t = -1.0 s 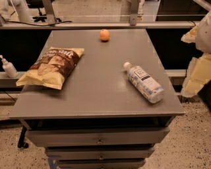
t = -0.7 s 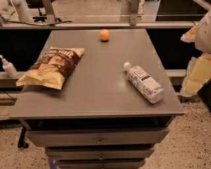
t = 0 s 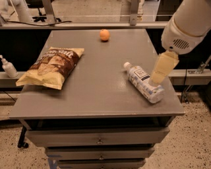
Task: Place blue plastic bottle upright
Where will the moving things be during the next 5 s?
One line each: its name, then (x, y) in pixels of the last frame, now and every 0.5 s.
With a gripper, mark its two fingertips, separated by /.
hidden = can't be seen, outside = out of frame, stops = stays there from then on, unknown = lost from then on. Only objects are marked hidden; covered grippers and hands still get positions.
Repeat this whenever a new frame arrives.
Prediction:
clear plastic bottle with blue label: (144, 83) (144, 83) (144, 83) (144, 83) (144, 83) (144, 83) (143, 82) (135, 73) (128, 66) (124, 51) (128, 41)
robot gripper with yellow fingers: (152, 84)/(166, 47) (137, 81)/(154, 48) (126, 81)/(148, 51) (123, 83)/(144, 56) (121, 86)/(143, 61) (123, 86)/(141, 66) (127, 81)/(137, 70) (119, 73)/(129, 61) (112, 62)/(123, 51) (111, 47)/(121, 37) (119, 35)/(127, 27)

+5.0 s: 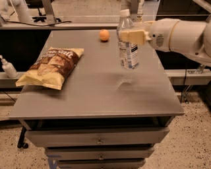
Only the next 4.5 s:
clear plastic bottle with blue label: (128, 41) (124, 41) (113, 40) (110, 47) (106, 54) (106, 57) (108, 56) (110, 56) (112, 57) (108, 58)
robot gripper with yellow fingers: (119, 35)/(127, 27) (118, 37)/(127, 27) (106, 39)/(115, 27) (102, 47)/(112, 33) (99, 54)/(108, 39) (99, 55)/(108, 42) (100, 55)/(111, 42) (102, 60)/(118, 43) (103, 73)/(135, 45) (106, 76)/(137, 47)

